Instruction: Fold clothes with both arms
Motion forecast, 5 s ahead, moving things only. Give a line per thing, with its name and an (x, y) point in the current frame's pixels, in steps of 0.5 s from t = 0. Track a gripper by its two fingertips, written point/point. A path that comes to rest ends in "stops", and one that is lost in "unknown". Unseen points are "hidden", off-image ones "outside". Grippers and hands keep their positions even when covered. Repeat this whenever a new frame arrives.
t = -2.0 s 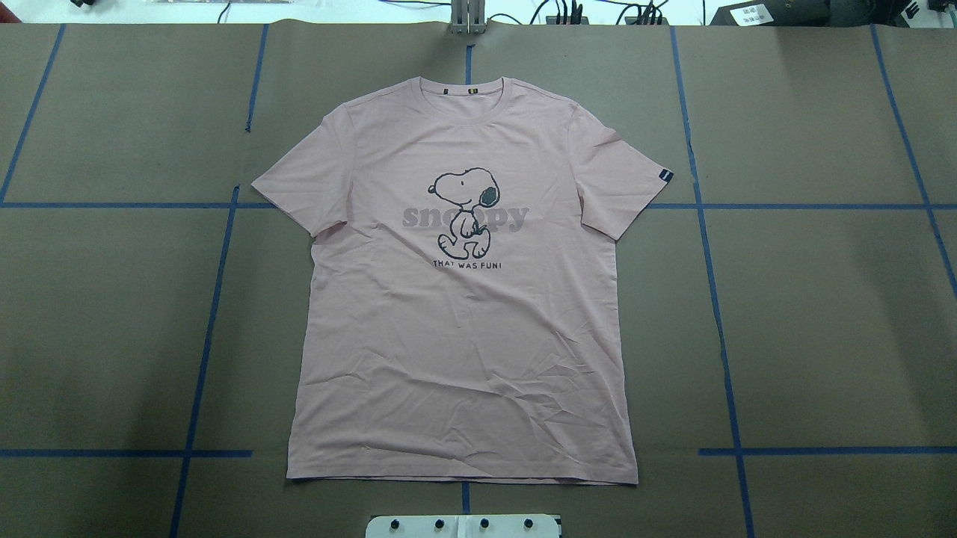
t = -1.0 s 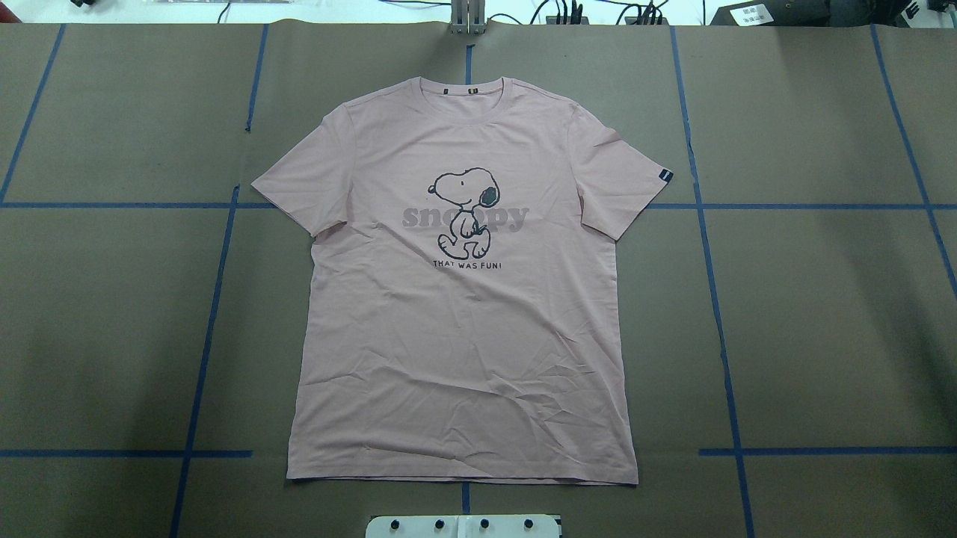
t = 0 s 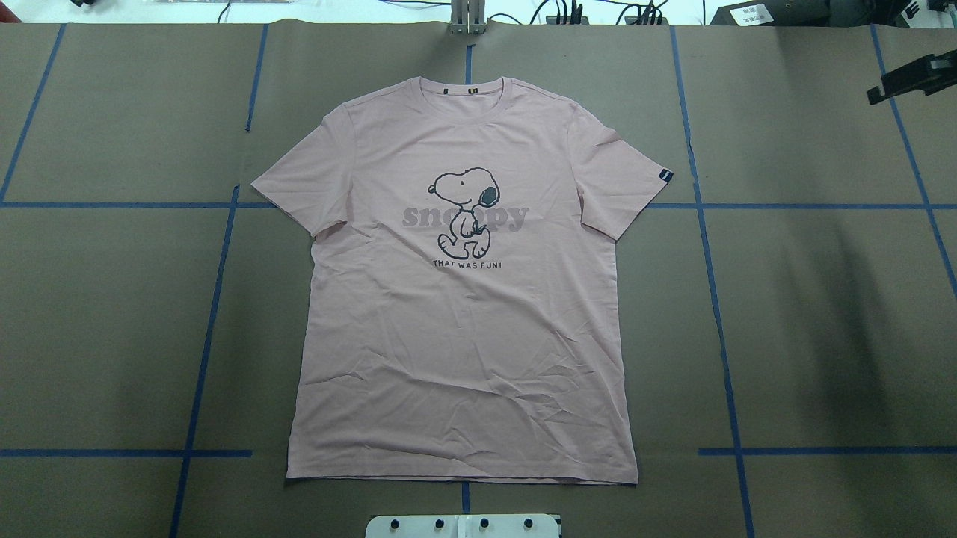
robot's left gripper: outside (37, 47)/(81, 76) (53, 54)/(95, 83) stops
robot's right gripper: (865, 99)/(916, 90) (723, 96)/(775, 95) (655, 129)/(696, 131) (642, 155)/(677, 156) (642, 164)/(674, 165) (644, 166)/(674, 166) (656, 167)/(663, 167) (652, 161)/(652, 161) (616, 141)/(616, 141) (543, 133)/(543, 133) (519, 136)/(528, 137)

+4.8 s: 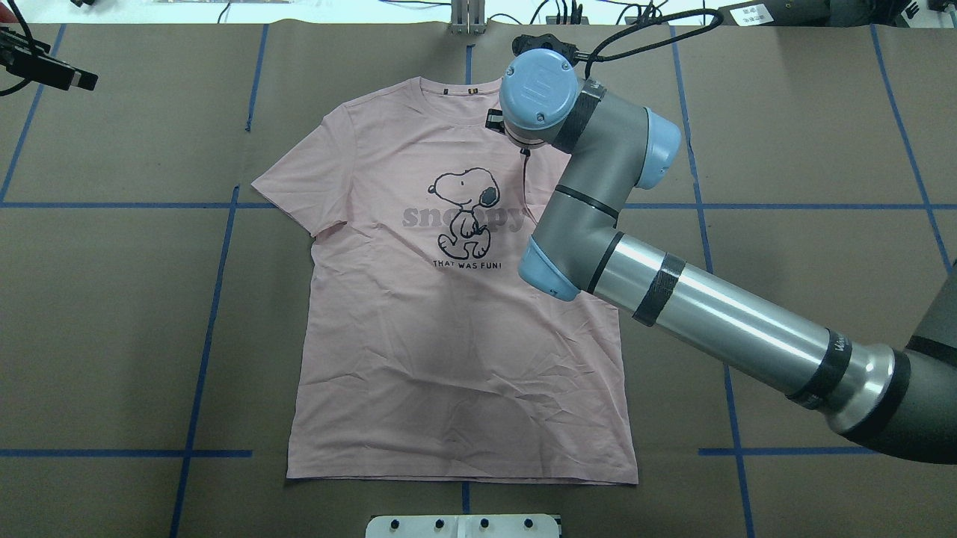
robot's left gripper: (52, 54)/(95, 83) (70, 68)/(114, 94) (160, 119)/(205, 129) (221, 172)/(259, 173) (244, 185)/(273, 185) (247, 184)/(273, 185) (258, 183)/(267, 183) (277, 172)/(277, 172) (341, 152)/(342, 152) (403, 161)/(406, 161) (379, 165)/(423, 166)
robot's right gripper: (525, 137)/(526, 137) (510, 125)/(545, 130) (591, 108)/(645, 105) (661, 114)/(711, 108) (664, 114)/(714, 109) (666, 115)/(716, 110) (666, 115)/(716, 110) (667, 116)/(717, 111) (668, 116)/(718, 111) (667, 116)/(717, 111) (655, 121)/(706, 122)

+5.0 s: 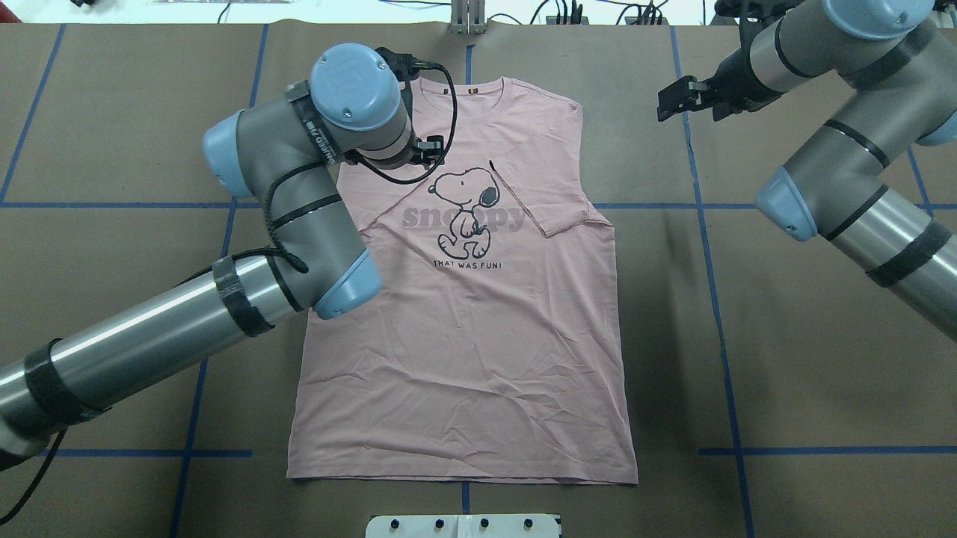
robot's left gripper: (382, 164)/(423, 165) (357, 217)/(414, 222) (344, 321)/(402, 324) (311, 426)/(368, 423) (291, 468)/(334, 464) (272, 470)/(316, 466) (276, 472)/(311, 469) (282, 474)/(310, 472) (289, 474)/(302, 473) stops
robot's right gripper: (657, 120)/(708, 119) (606, 215)/(661, 223) (596, 364)/(654, 377) (600, 424)/(656, 438) stops

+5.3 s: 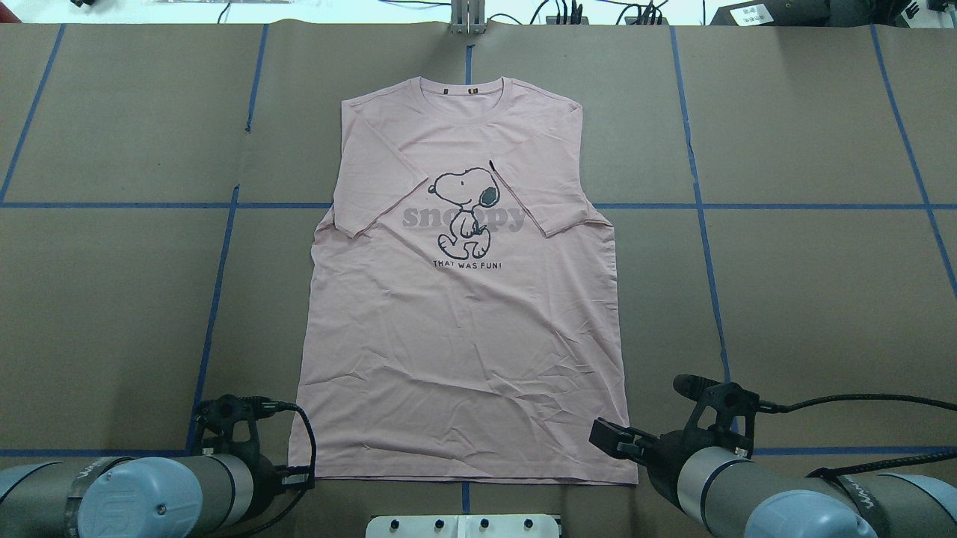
pink Snoopy T-shirt: (464, 290) (464, 290) (464, 290) (464, 290) (464, 290) (464, 290) (464, 290) (464, 290) (464, 291) (475, 304) (485, 318)
robot's left gripper: (284, 474)/(300, 473) (286, 475)/(301, 474) (294, 475)/(295, 475) (300, 473)/(301, 473) (309, 473)/(310, 473) (312, 472)/(313, 472) (312, 472)/(313, 472) (312, 472)/(313, 472) (312, 472)/(313, 471) (316, 471)/(317, 471) (323, 476)/(324, 476)
robot's right gripper: (599, 426)/(657, 441) (599, 426)/(657, 441) (599, 425)/(656, 440) (607, 430)/(657, 447) (612, 452)/(653, 465) (603, 458)/(641, 469) (606, 456)/(645, 467) (609, 457)/(644, 467) (616, 463)/(627, 466) (617, 463)/(618, 463) (634, 450)/(635, 451)

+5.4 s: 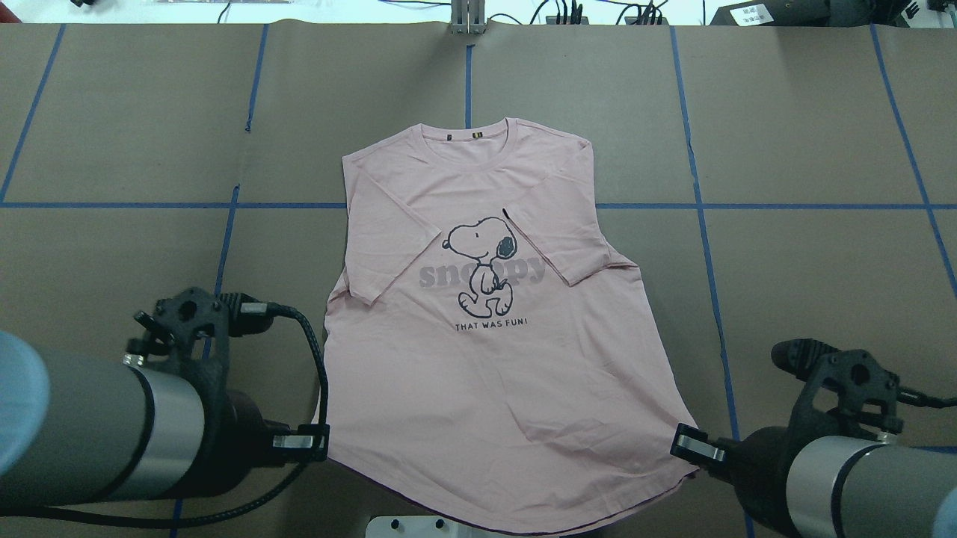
pink Snoopy T-shirt: (493, 329) (484, 297) (483, 263) (480, 245) (479, 234) stops
robot's left gripper: (313, 447)/(314, 447) (313, 358)/(314, 358) (318, 249)/(319, 249) (308, 191)/(309, 191) (319, 145)/(320, 145) (286, 107)/(312, 114) (257, 121)/(308, 137) (278, 218)/(330, 226) (311, 290)/(361, 294) (327, 306)/(360, 309) (329, 310)/(360, 313)
robot's right gripper: (688, 449)/(690, 450) (653, 382)/(654, 382) (636, 239)/(637, 240) (628, 169)/(629, 169) (608, 130)/(609, 130) (611, 105)/(639, 109) (607, 111)/(658, 115) (605, 129)/(659, 133) stops

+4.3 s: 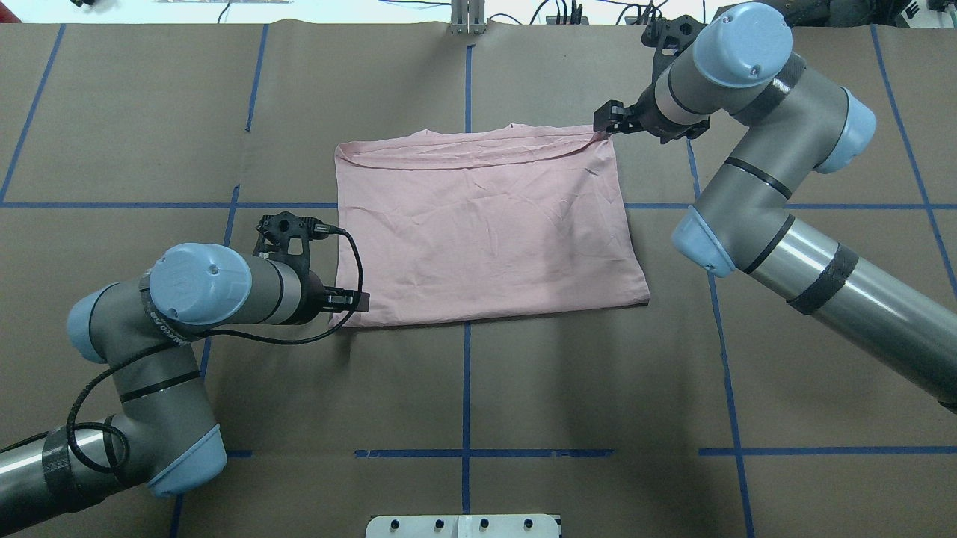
pink Snoopy T-shirt: (483, 229) (483, 229) (483, 229) (483, 229) (450, 222) (411, 214) (392, 205) (386, 195) (379, 186) stops
robot's left gripper: (317, 299)/(363, 304) (329, 308)/(359, 311) (332, 314)/(360, 317) (347, 321)/(348, 321) (308, 293)/(309, 293) (240, 180)/(240, 180) (256, 98)/(257, 98) (252, 77)/(261, 81) (232, 69)/(274, 86) stops
robot's right gripper: (604, 135)/(658, 139) (604, 135)/(657, 139) (604, 135)/(658, 139) (605, 137)/(658, 141) (603, 140)/(657, 144) (600, 143)/(653, 148) (598, 145)/(651, 150) (588, 144)/(642, 149) (517, 135)/(567, 149) (464, 145)/(505, 159) (448, 179)/(487, 192)

